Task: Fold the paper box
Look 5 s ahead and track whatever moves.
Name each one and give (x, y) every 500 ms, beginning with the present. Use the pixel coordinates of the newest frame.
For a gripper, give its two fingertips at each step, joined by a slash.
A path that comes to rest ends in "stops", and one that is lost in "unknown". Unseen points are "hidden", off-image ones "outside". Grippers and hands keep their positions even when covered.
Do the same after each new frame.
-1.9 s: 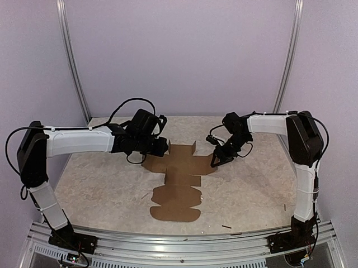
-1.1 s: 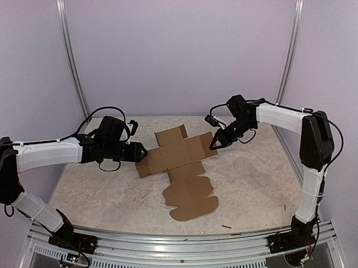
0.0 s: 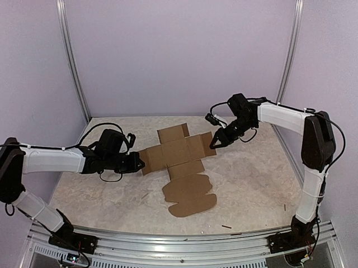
brown cardboard box blank: (182, 170) (176, 148) (187, 152) (190, 155) (191, 157) (191, 160) (192, 165) (193, 169) (195, 171) stops
robot's left gripper: (143, 165)/(144, 164) (143, 156)/(143, 156) (151, 161)/(152, 161) (154, 162)/(155, 162) (155, 163)/(155, 163) (153, 165)/(153, 165) (153, 168)/(153, 167) (154, 172)/(155, 172) (156, 172)/(156, 172) stops
robot's right gripper: (211, 147)/(212, 147) (209, 144)/(215, 139) (202, 152)/(207, 148) (202, 154)/(208, 150) (201, 155)/(205, 152) (204, 156)/(207, 154) (205, 157)/(208, 155) (206, 158)/(209, 157) (203, 158)/(207, 157) (198, 167)/(202, 165) (197, 173)/(201, 171)

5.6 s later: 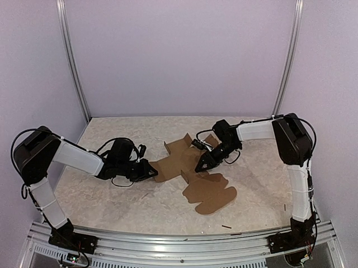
robot's left gripper: (155, 174)/(157, 173) (146, 145)/(152, 141) (140, 166)/(148, 162) (142, 177)/(149, 173) (149, 177)/(152, 174) (153, 171)/(154, 171) (156, 167)/(157, 167) (165, 163)/(166, 163) (160, 162)/(161, 162) stops
robot's right gripper: (196, 172)/(200, 171) (195, 173)/(198, 172) (195, 172)/(198, 172) (195, 172)/(198, 172) (195, 172)/(198, 172) (196, 172)/(199, 172) (203, 170)/(206, 167) (209, 132)/(213, 113) (203, 151)/(203, 139) (201, 147)/(202, 133) (200, 140)/(201, 137)

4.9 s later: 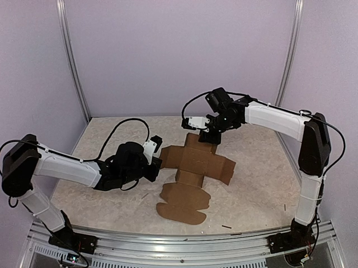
brown cardboard box blank: (192, 177) (193, 177) (191, 179) (189, 178) (198, 182) (198, 180) (201, 184) (204, 186) (203, 189) (203, 192) (202, 193)
robot's left gripper: (160, 161)/(161, 161) (161, 163)/(162, 163) (161, 162)/(162, 163) (158, 162)/(159, 162) (157, 165)/(166, 172) (135, 163)/(144, 164) (163, 167)/(169, 171) (177, 170)/(184, 178) (176, 172)/(182, 180) (177, 169)/(183, 178) (181, 164)/(188, 172)
robot's right gripper: (200, 141)/(201, 136) (198, 144)/(198, 144) (199, 149)/(199, 146) (196, 147)/(196, 145) (202, 154)/(202, 154) (200, 149)/(200, 148) (201, 154)/(201, 154) (203, 156)/(203, 156) (202, 157)/(202, 155) (201, 159)/(201, 159) (201, 160)/(201, 158)

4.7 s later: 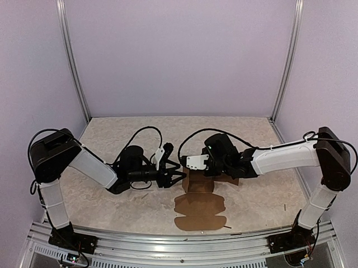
brown cardboard box blank: (202, 192) (202, 193) (200, 193) (201, 191) (200, 183) (199, 181) (198, 181) (198, 181) (201, 178) (202, 176) (201, 173)
robot's left gripper: (180, 166)/(186, 176) (182, 165)/(189, 172) (183, 166)/(190, 172) (182, 169)/(189, 175) (173, 168)/(180, 174) (177, 167)/(183, 173) (182, 166)/(189, 172) (182, 165)/(188, 169) stops
robot's right gripper: (201, 159)/(201, 158) (201, 160)/(201, 159) (203, 161)/(204, 158) (202, 160)/(202, 159) (198, 150)/(198, 149) (197, 151)/(197, 151) (198, 155)/(198, 153) (198, 163)/(198, 156) (200, 157)/(202, 147) (205, 135)/(208, 125) (208, 148)/(210, 143)

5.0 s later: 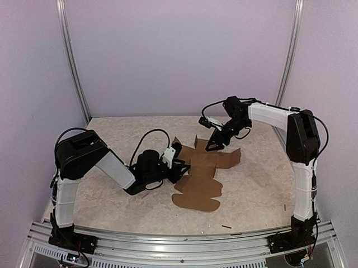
brown cardboard box blank: (201, 173) (201, 173) (201, 173) (200, 176) (198, 180) (198, 180) (197, 177) (196, 169) (195, 160) (196, 163) (198, 167)
robot's left gripper: (184, 163)/(189, 167) (164, 140)/(175, 141) (167, 140)/(176, 138) (173, 152)/(173, 152) (171, 156)/(172, 156) (172, 154)/(172, 154) (172, 151)/(174, 153) (148, 144)/(156, 147) (137, 150)/(145, 149) (158, 146)/(163, 147) (171, 153)/(174, 156)
robot's right gripper: (207, 149)/(210, 144) (215, 135)/(220, 130) (218, 139)/(224, 133) (222, 138)/(227, 132) (223, 133)/(227, 126) (221, 146)/(224, 142) (221, 147)/(221, 147) (213, 139)/(213, 138) (207, 132)/(207, 131) (206, 140)/(206, 139) (207, 148)/(207, 147)

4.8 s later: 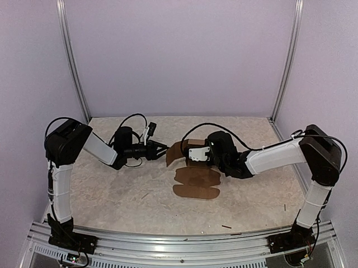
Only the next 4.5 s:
robot's left gripper: (166, 147)/(170, 150) (173, 164)/(176, 168) (177, 164)/(181, 169) (183, 159)/(188, 166) (185, 156)/(190, 162) (185, 153)/(190, 157) (186, 153)/(189, 156) (186, 153)/(190, 156) (187, 155)/(190, 158) (191, 155)/(195, 159)
robot's right gripper: (207, 144)/(207, 143) (206, 146)/(206, 146) (206, 147)/(206, 147) (206, 148)/(206, 148) (206, 149)/(206, 148) (205, 152)/(205, 148) (203, 153)/(205, 143) (204, 131)/(209, 121) (203, 147)/(208, 142) (202, 151)/(205, 149)

